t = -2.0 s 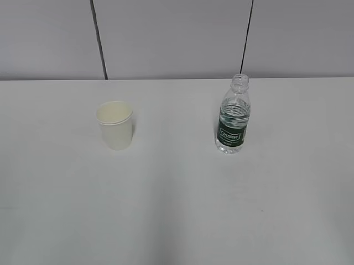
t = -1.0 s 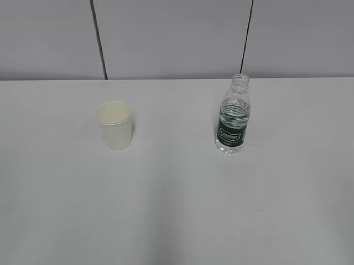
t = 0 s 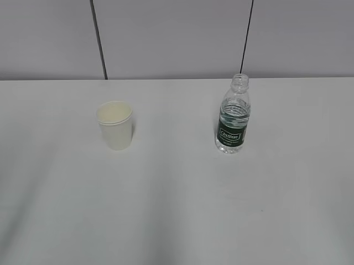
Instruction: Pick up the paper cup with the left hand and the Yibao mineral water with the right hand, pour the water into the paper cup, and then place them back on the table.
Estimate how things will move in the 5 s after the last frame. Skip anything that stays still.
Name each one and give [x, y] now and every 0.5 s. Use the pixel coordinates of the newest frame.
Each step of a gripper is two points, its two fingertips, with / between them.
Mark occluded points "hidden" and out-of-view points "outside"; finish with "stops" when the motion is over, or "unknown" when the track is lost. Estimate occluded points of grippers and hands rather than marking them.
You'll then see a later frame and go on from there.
robot's left gripper: outside outside outside [18, 97]/[49, 100] [48, 112]/[76, 116] [53, 119]/[78, 124] [60, 116]/[85, 120] [86, 118]/[108, 126] [92, 144]/[112, 152] [93, 141]/[119, 147] [103, 134]/[127, 139]

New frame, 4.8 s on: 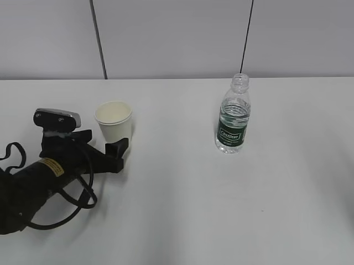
robot's left gripper: [98, 137]/[123, 143] [106, 129]/[129, 134] [107, 128]/[129, 132] stops
robot's right gripper: outside outside outside outside outside outside [292, 89]/[324, 80] [260, 130]/[286, 123] [245, 126]/[268, 117] [244, 128]/[267, 119] [235, 130]/[256, 121]

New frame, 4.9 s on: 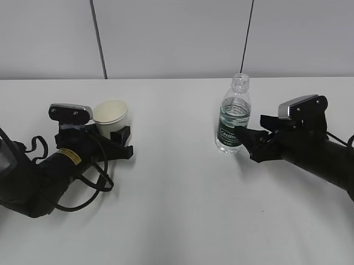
white paper cup: [112, 124] [113, 124] [113, 124] [113, 124] [113, 124] [115, 124] [121, 126] [132, 130] [140, 133] [144, 134] [149, 139]
robot's left gripper: [109, 128]/[127, 131] [109, 128]/[127, 131] [111, 129]/[128, 132] [111, 129]/[129, 132] [111, 129]/[129, 132] [111, 129]/[129, 132] [118, 130]/[135, 135] [131, 134]/[147, 141] [141, 137]/[155, 145] [144, 137]/[158, 145] [149, 141]/[162, 150]
robot's right gripper: [237, 131]/[259, 122] [228, 133]/[248, 124] [223, 129]/[243, 120] [221, 124]/[240, 114] [218, 123]/[237, 114] [220, 122]/[236, 115] [221, 121]/[236, 114] [219, 123]/[234, 115] [217, 124]/[233, 115] stops

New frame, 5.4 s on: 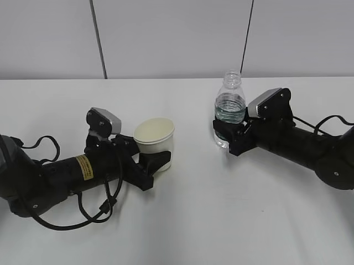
white paper cup: [155, 144] [171, 140] [183, 138] [189, 141] [194, 139] stops
clear water bottle with green label: [230, 110] [229, 107] [228, 106] [228, 105] [230, 101] [230, 102] [230, 102] [231, 101] [231, 96] stops
robot's left gripper: [154, 146]/[166, 155] [176, 141]/[187, 152] [184, 136]/[195, 147] [190, 143]/[200, 156] [193, 139]/[204, 152] stops
robot's right gripper: [216, 124]/[231, 112] [216, 124]/[231, 110] [218, 119]/[231, 102] [219, 117]/[231, 98] [221, 110]/[232, 89] [223, 113]/[231, 90] [224, 113]/[230, 90] [226, 109]/[232, 85] [227, 105]/[232, 81] stops

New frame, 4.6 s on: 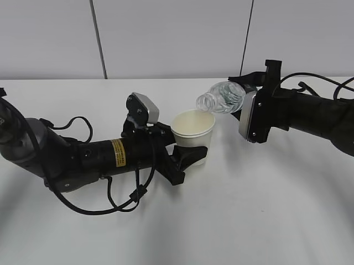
white paper cup: [193, 137] [195, 139] [196, 141] [197, 142] stops
robot's right gripper: [228, 105]/[231, 81] [228, 103]/[231, 79] [228, 99]/[231, 75] [229, 98]/[231, 75] [230, 98]/[231, 74] [231, 97]/[231, 74] [231, 97]/[231, 74] stops

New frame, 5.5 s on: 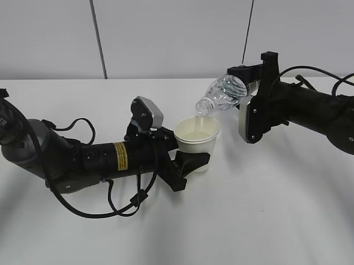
white paper cup: [196, 144] [193, 142] [190, 139] [181, 134] [150, 121] [124, 110] [115, 113] [106, 115] stops
clear water bottle with green label: [230, 91] [231, 85] [232, 79] [234, 74] [235, 74] [237, 74] [236, 75] [235, 77] [235, 76] [233, 82] [231, 88]
robot's left gripper: [195, 144]/[206, 157] [195, 143]/[205, 156] [193, 143]/[204, 155] [183, 136]/[194, 146] [156, 123]/[168, 131] [121, 112]/[133, 117] [105, 115]/[118, 121] [105, 117]/[117, 123] [101, 115]/[119, 124] [97, 105]/[116, 114] [94, 94]/[114, 103]
robot's right gripper: [231, 95]/[231, 72] [229, 96]/[233, 73] [225, 95]/[238, 74] [224, 92]/[240, 76] [223, 91]/[240, 77] [223, 90]/[240, 79] [221, 92]/[237, 82] [220, 92]/[237, 82] [220, 92]/[237, 82] [220, 92]/[237, 83] [216, 102]/[232, 94]

